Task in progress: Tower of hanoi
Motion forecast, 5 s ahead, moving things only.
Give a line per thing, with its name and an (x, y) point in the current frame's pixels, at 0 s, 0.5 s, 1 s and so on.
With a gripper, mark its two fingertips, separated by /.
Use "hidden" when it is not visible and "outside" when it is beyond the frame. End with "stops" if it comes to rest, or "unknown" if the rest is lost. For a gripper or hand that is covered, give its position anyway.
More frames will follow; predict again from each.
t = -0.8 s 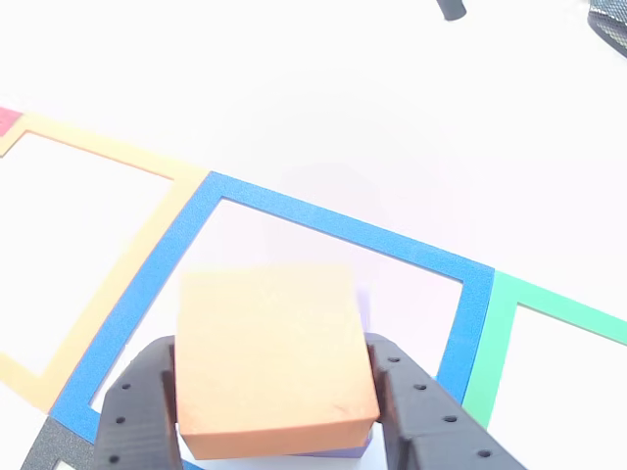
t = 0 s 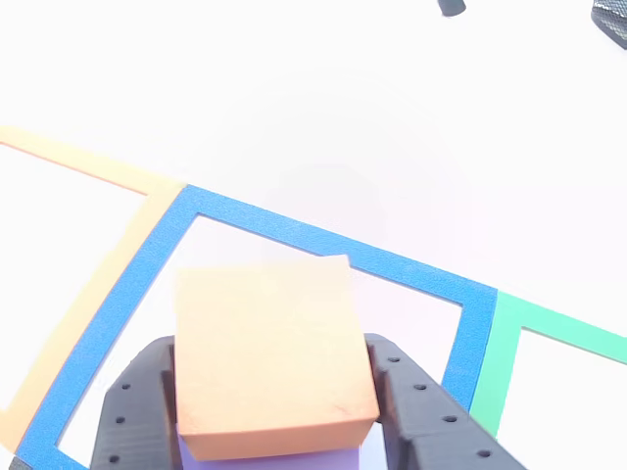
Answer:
orange block: (273, 358) (273, 358) (265, 365) (240, 398) (203, 358) (124, 262) (22, 310) hidden hidden hidden hidden
gray robot gripper: (170, 348)/(369, 344) (167, 348)/(369, 344) (142, 350)/(367, 344) (133, 355)/(365, 344) (297, 348)/(365, 344) (308, 348)/(365, 344) (273, 345)/(365, 344) (205, 349)/(365, 344) (132, 355)/(365, 344) (104, 356)/(365, 344) (127, 352)/(365, 344)

